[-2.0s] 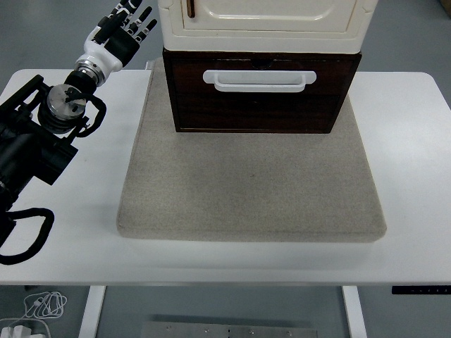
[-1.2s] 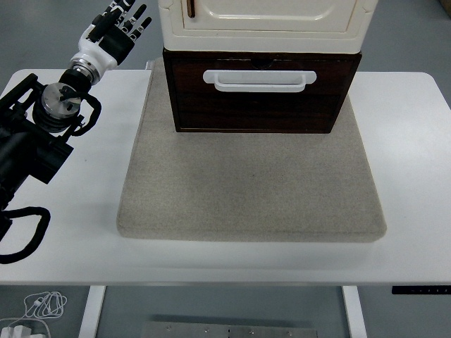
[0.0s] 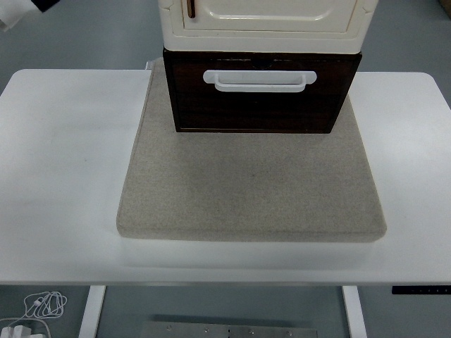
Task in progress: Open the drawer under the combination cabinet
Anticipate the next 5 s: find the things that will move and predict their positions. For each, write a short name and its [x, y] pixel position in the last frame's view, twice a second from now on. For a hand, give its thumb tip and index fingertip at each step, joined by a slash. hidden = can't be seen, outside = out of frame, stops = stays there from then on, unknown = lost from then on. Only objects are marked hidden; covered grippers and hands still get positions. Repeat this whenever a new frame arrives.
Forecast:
black and white robot hand: outside outside outside [269, 77]/[345, 1] [239, 109]/[298, 55] [234, 105]/[280, 58] [238, 107]/[279, 62] [240, 113]/[278, 69] [249, 116]/[285, 73] [250, 121]/[284, 79] [256, 125]/[288, 84]

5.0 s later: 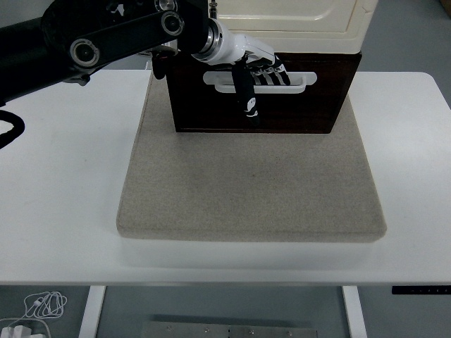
dark wooden drawer with white handle: [261, 76] [261, 78] [262, 80] [264, 85] [265, 88] [266, 90] [267, 93] [268, 97] stops
black and white robot hand: [256, 125]/[288, 84] [256, 129]/[291, 88] [258, 132]/[293, 93] [262, 140]/[299, 101] [264, 145]/[303, 108] [264, 148]/[305, 111] [265, 153]/[308, 117] [266, 158]/[312, 122] [268, 159]/[316, 123] [273, 157]/[324, 120] [333, 70]/[386, 20]

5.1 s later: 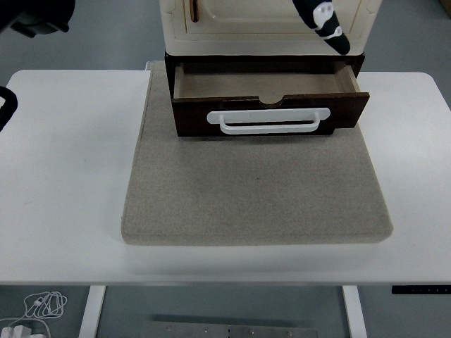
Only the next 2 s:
robot's left hand: [377, 2] outside outside outside outside

